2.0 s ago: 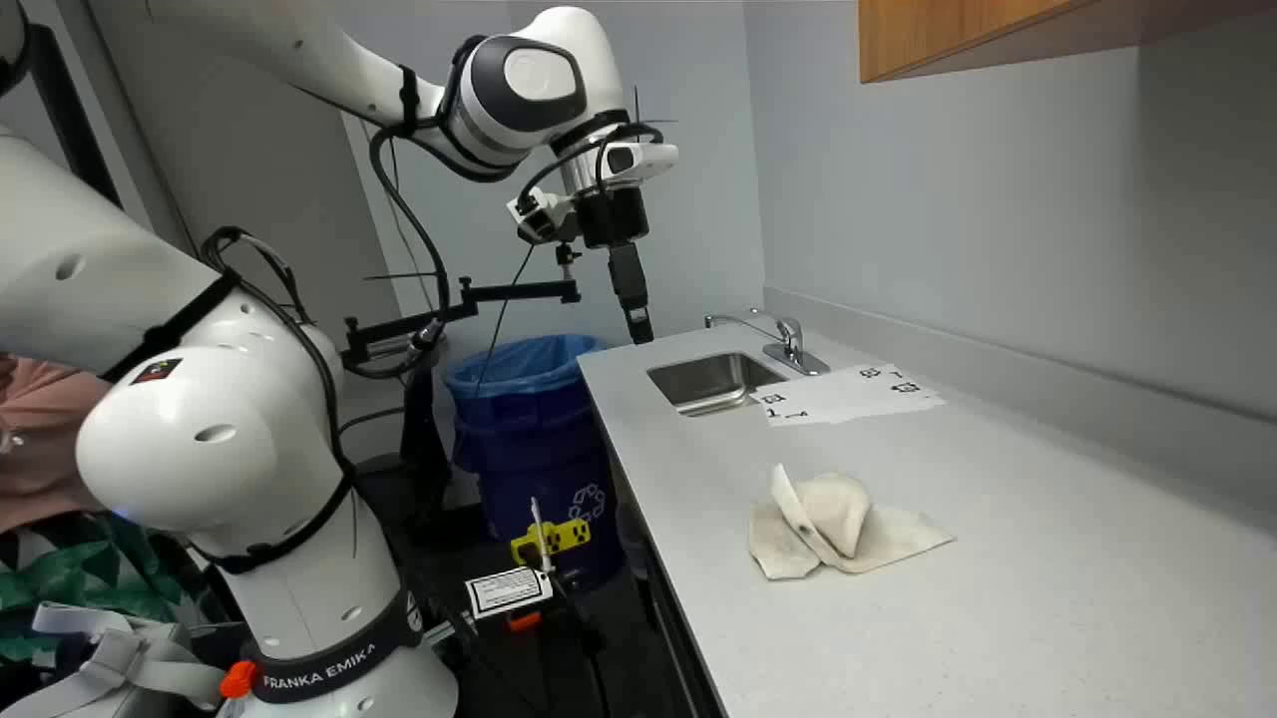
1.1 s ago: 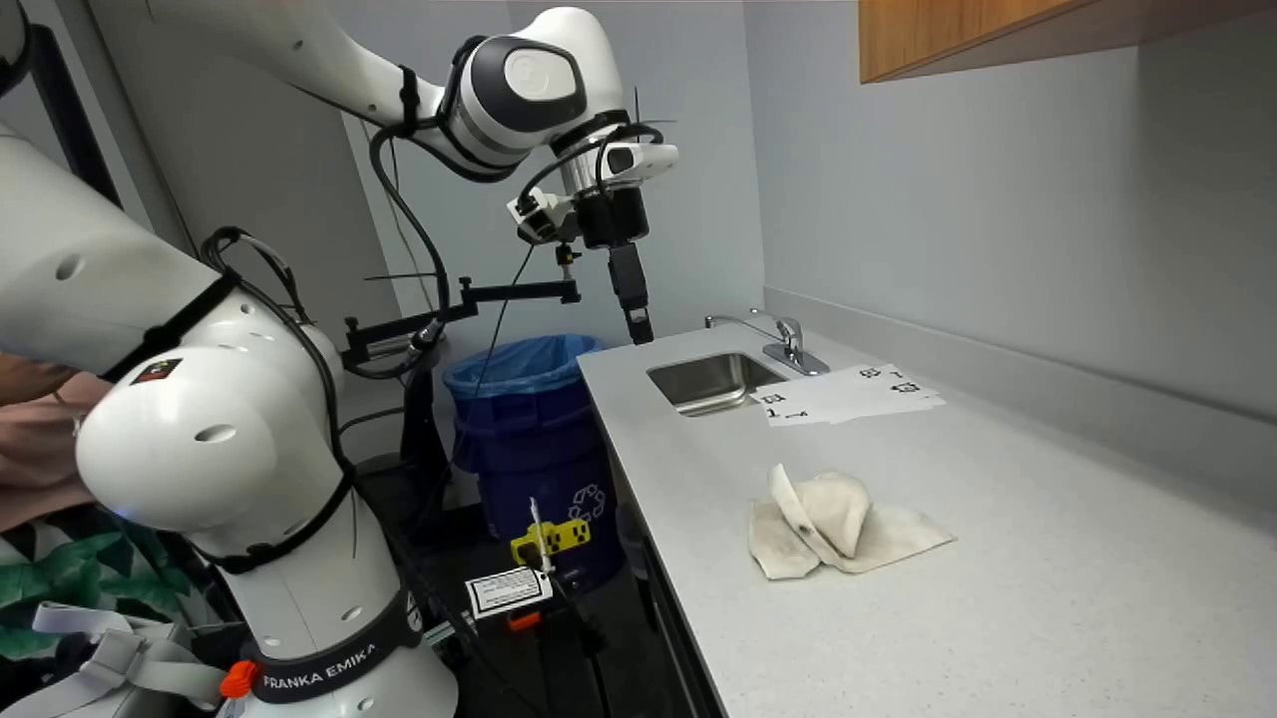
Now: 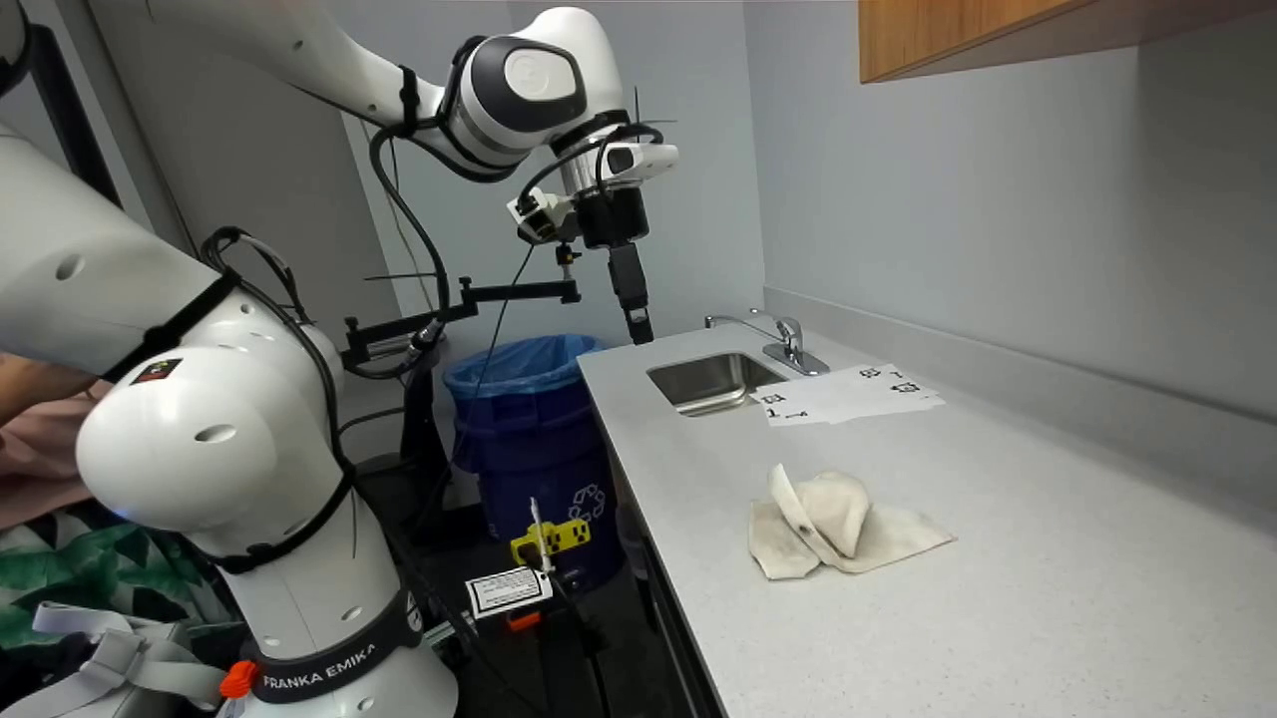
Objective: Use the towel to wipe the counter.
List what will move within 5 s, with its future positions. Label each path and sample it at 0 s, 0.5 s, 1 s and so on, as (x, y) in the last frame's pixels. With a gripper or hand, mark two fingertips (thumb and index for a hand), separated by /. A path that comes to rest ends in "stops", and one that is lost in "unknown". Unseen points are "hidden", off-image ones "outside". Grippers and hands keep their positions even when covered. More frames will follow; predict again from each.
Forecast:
gripper: (646, 341)/(642, 335) (646, 341)/(642, 335) (646, 341)/(642, 335) (646, 341)/(642, 335) (646, 341)/(642, 335) (646, 341)/(642, 335) (647, 341)/(642, 335) (653, 350)/(649, 342) (681, 390)/(666, 374) (706, 412)/(680, 396) (706, 413)/(680, 397)

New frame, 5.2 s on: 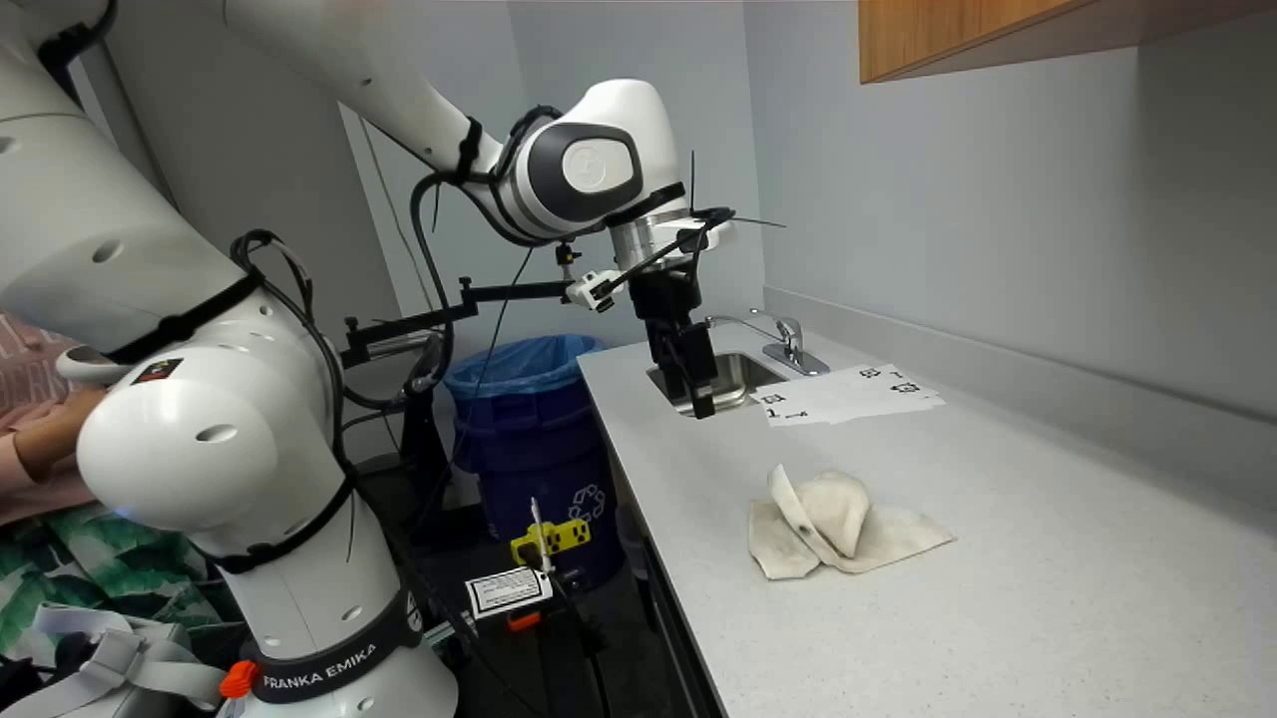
off-white towel: (836, 527) (836, 527) (836, 527) (836, 527) (835, 527) (834, 528) (832, 529) (831, 529) (824, 521) (815, 491) (819, 473)
white VR controller: (96, 379) (126, 395) hidden hidden hidden hidden (100, 411) hidden hidden hidden hidden
gripper: (706, 414)/(680, 398) (735, 434)/(707, 413) (778, 471)/(742, 445) (828, 507)/(783, 481) (851, 518)/(804, 491) (851, 515)/(804, 489) (851, 516)/(805, 489) (853, 520)/(815, 498) (830, 513)/(819, 507) (822, 489)/(819, 487) (801, 437)/(798, 437)

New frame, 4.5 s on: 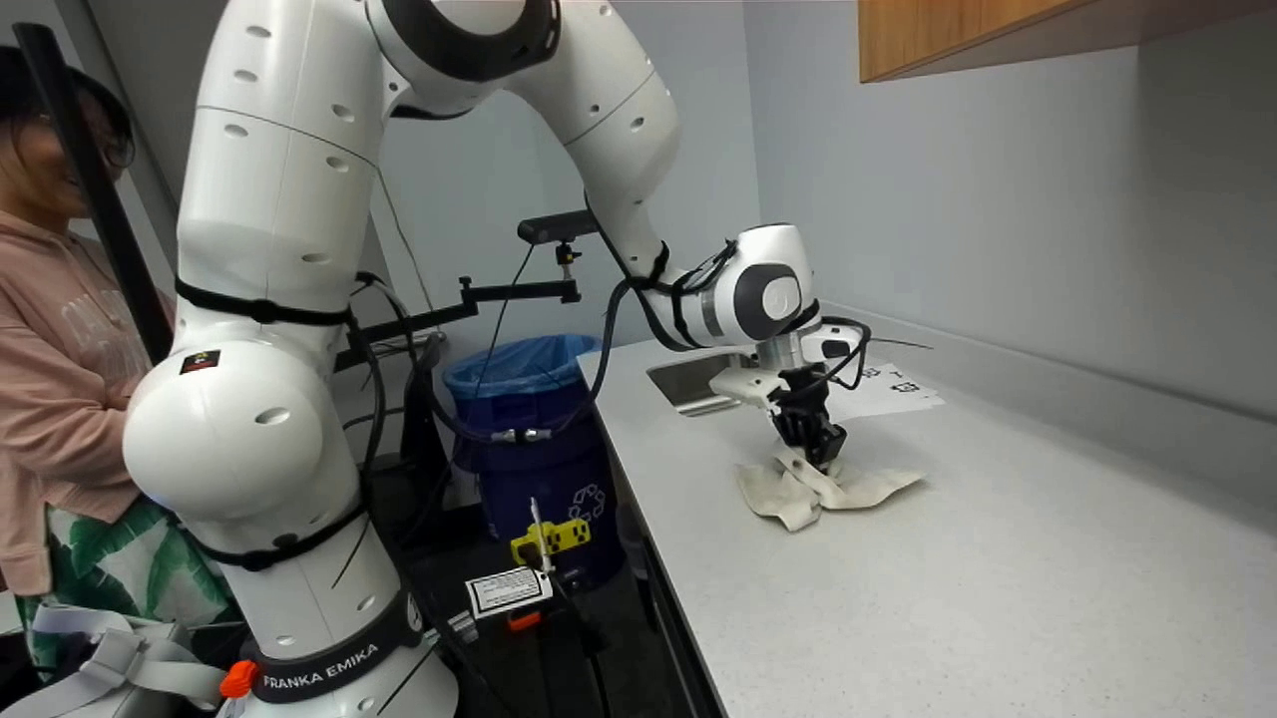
off-white towel: (814, 489) (819, 472) (824, 455) (872, 501) (883, 515) (875, 513) (855, 490) (831, 462) (853, 469) (896, 509) (896, 516)
white VR controller: hidden hidden hidden (118, 479) hidden hidden hidden hidden (146, 469) hidden hidden
gripper: (821, 485)/(818, 484) (801, 436)/(798, 435) (828, 452)/(825, 451) (872, 492)/(869, 490) (906, 541)/(903, 539) (888, 522)/(885, 520) (831, 461)/(829, 460) (813, 443)/(811, 442) (851, 463)/(848, 461) (903, 514)/(900, 511) (906, 523)/(902, 521)

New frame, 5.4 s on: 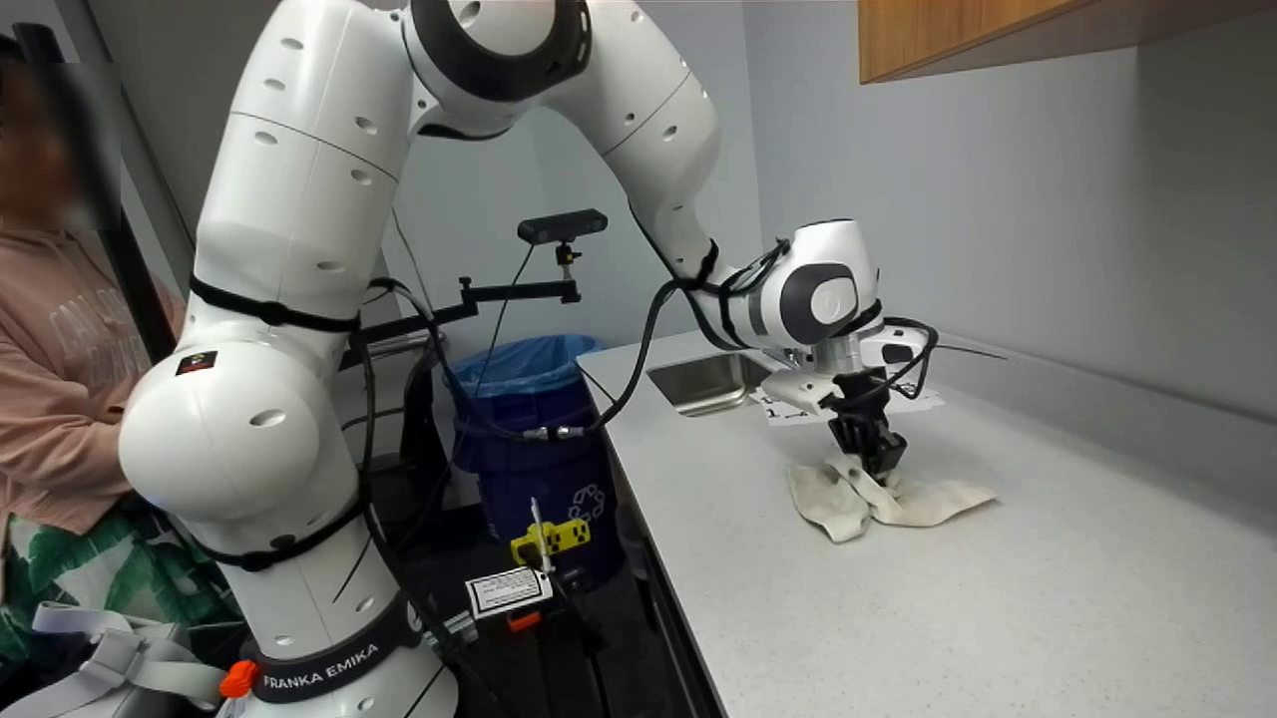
off-white towel: (876, 497) (825, 451) (822, 442) (851, 457) (906, 502) (894, 508) (836, 463) (827, 451) (842, 458) stops
white VR controller: hidden hidden hidden hidden (132, 461) hidden hidden hidden hidden (170, 331) (119, 326)
human hand holding controller: outside outside outside outside (132, 465)/(164, 485) outside outside outside outside (160, 343)/(184, 353) (128, 324)/(157, 337)
gripper: (878, 493)/(875, 491) (826, 445)/(823, 443) (807, 432)/(804, 431) (851, 452)/(848, 451) (915, 507)/(912, 505) (897, 505)/(894, 503) (833, 451)/(830, 449) (817, 441)/(813, 439) (845, 455)/(818, 442) (871, 446)/(829, 428) (880, 413)/(836, 398)

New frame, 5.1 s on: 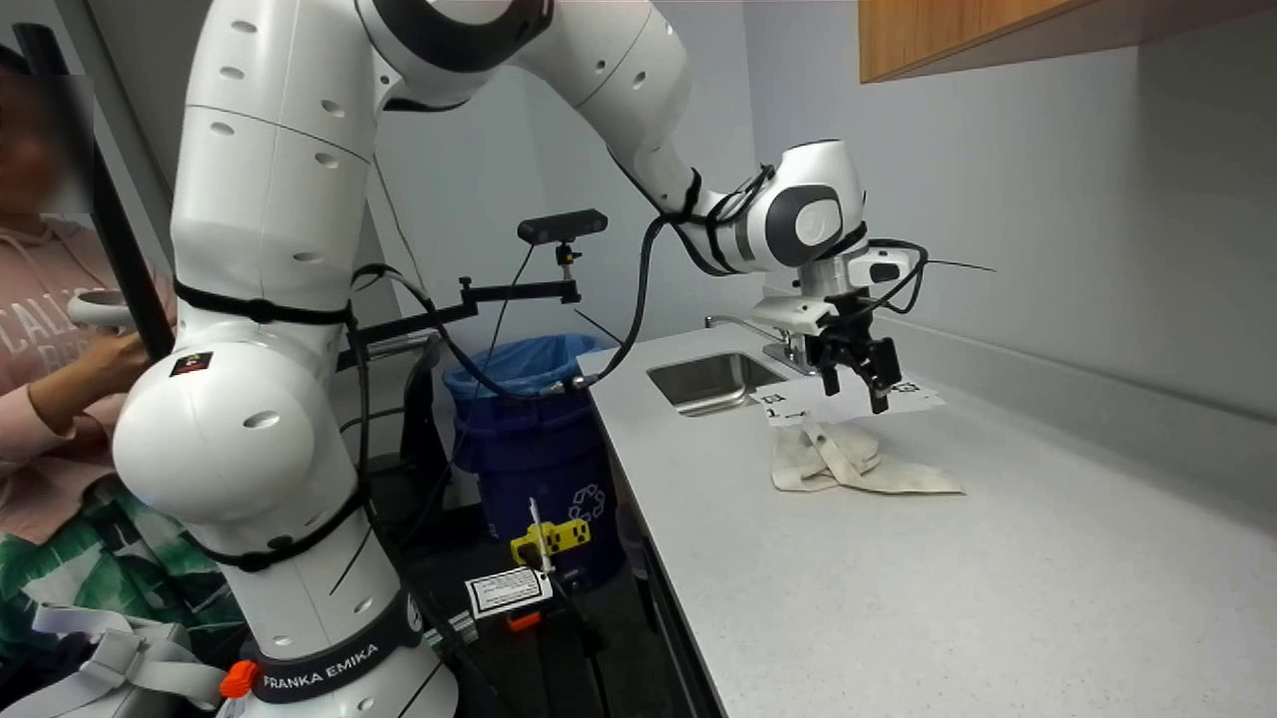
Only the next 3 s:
white VR controller: (112, 325) (61, 338) (10, 319) hidden hidden (30, 347) hidden
human hand holding controller: (124, 321)/(154, 335) (86, 327)/(132, 331) (28, 303)/(76, 305) (18, 290)/(54, 298) (7, 277)/(33, 290) (45, 336)/(100, 347) (93, 453)/(125, 475)
gripper: (880, 410)/(836, 395) (861, 422)/(817, 404) (852, 423)/(808, 405) (853, 374)/(807, 364) (838, 299)/(794, 298) (834, 286)/(790, 287) (834, 286)/(790, 287)

